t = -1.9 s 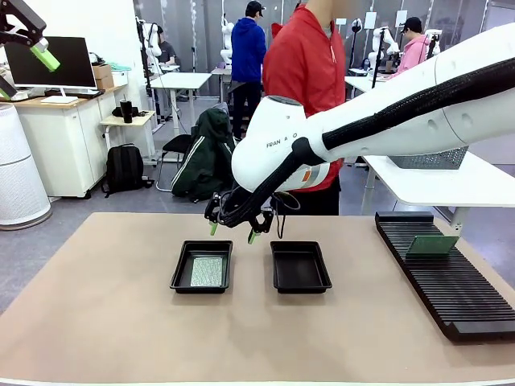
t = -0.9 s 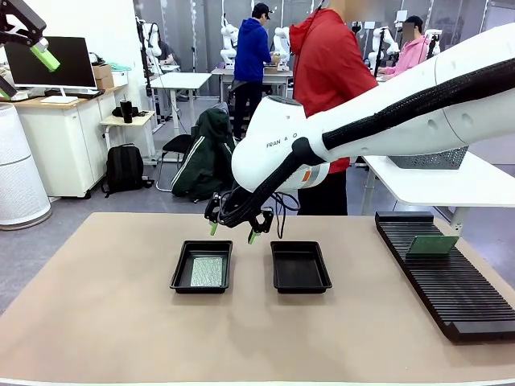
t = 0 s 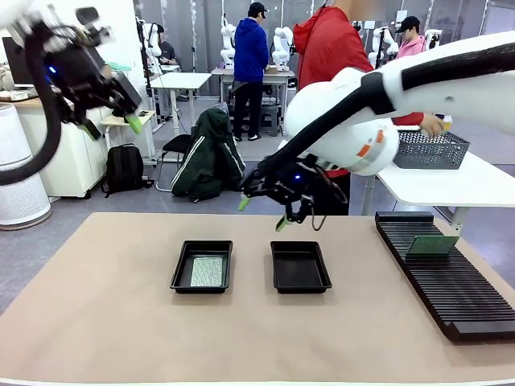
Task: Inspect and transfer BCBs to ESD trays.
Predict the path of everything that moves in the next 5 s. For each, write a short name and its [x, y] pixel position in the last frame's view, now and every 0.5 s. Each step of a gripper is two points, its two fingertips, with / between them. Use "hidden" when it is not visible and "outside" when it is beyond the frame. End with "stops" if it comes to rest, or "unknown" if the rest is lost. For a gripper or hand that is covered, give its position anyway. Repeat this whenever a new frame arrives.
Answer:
robot's left gripper: [139, 131]/[100, 138] [180, 185]/[144, 186] [186, 223]/[152, 222] [192, 246]/[157, 246] [196, 257]/[163, 256] [196, 259]/[163, 259] [196, 259]/[163, 259] [195, 265]/[162, 264] [197, 264]/[166, 265] [196, 265]/[168, 265] [193, 266]/[172, 266]
robot's right gripper: [276, 228]/[244, 208] [301, 230]/[271, 208] [297, 230]/[266, 208] stops

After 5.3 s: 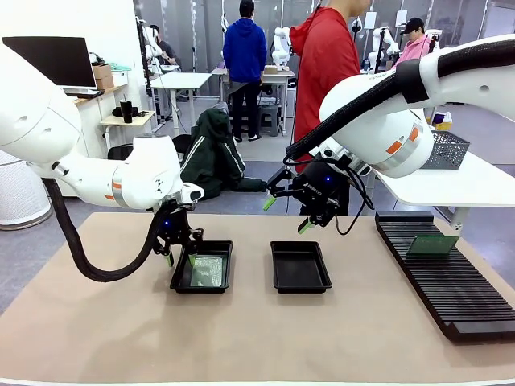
black ESD tray: [203, 266] [203, 266] [202, 267] [201, 268] [201, 268] [194, 258] [150, 255] [105, 251] [77, 255] [69, 269] [71, 270]
green circuit board: [207, 272] [207, 272] [206, 272] [205, 273] [205, 273] [198, 263] [152, 260] [105, 258] [76, 262] [68, 275] [69, 277]
robot's left gripper: [190, 266]/[176, 266] [185, 265]/[182, 265] [184, 265]/[183, 265] [184, 265]/[183, 265] [184, 265]/[183, 265] [178, 257]/[177, 257] [144, 242]/[143, 242] [90, 248]/[90, 249] [58, 256]/[57, 256] [52, 268]/[51, 268] [55, 271]/[54, 272]

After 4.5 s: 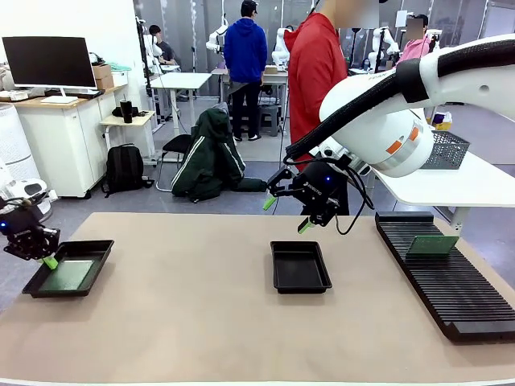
robot's left gripper: [52, 268]/[51, 268] [55, 271]/[54, 272] [59, 270]/[50, 273] [66, 267]/[42, 273] [67, 262]/[36, 270] stops
robot's right gripper: [297, 230]/[267, 208] [297, 230]/[267, 208] [297, 230]/[267, 208] [297, 230]/[267, 208] [297, 230]/[267, 208] [297, 230]/[267, 208] [297, 230]/[267, 208] [297, 230]/[267, 208] [297, 230]/[267, 208] [323, 210]/[288, 193] [415, 152]/[390, 151]

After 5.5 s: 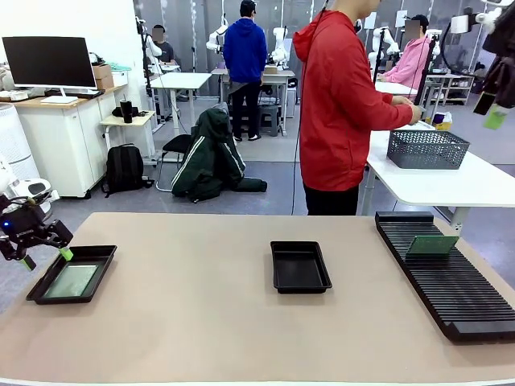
robot's right gripper: [476, 116]/[485, 129] [495, 101]/outside [496, 100]/outside [496, 100]/outside [476, 135]/[499, 154] [458, 181]/[478, 204] [441, 201]/[458, 224] [429, 215]/[445, 237] [427, 222]/[442, 245] [427, 227]/[442, 250] [428, 230]/[440, 249]

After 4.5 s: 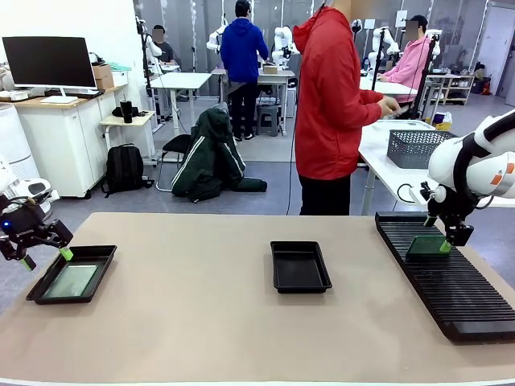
green circuit board: [432, 245] [432, 245] [432, 245] [432, 245] [432, 244] [430, 243] [431, 243] [431, 243] [431, 243] [436, 236] [451, 211]
robot's right gripper: [427, 227]/[442, 250] [428, 230]/[440, 249] [428, 232]/[438, 248] [428, 235]/[434, 245] [429, 237]/[432, 243] [431, 241]/[431, 242] [432, 242]/[432, 243] [432, 242]/[432, 243] [432, 243]/[432, 243] [432, 242]/[433, 243] [451, 210]/[452, 211]

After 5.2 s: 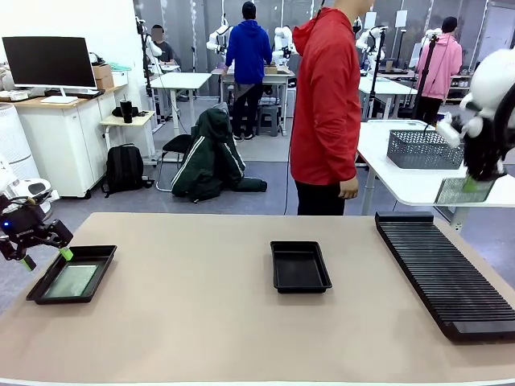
green circuit board: [465, 191] [487, 148] [487, 143] [479, 146] [436, 163] [378, 185] [329, 206] [304, 232] [299, 251] [295, 258] [293, 263]
robot's right gripper: [467, 186]/[467, 187] [488, 145]/[489, 145] [488, 143]/[489, 143] [486, 143]/[487, 144] [439, 162]/[438, 162] [376, 185]/[375, 184] [327, 205]/[326, 204] [304, 233]/[304, 232] [300, 249]/[300, 248] [295, 256]/[295, 256] [296, 262]/[295, 262]

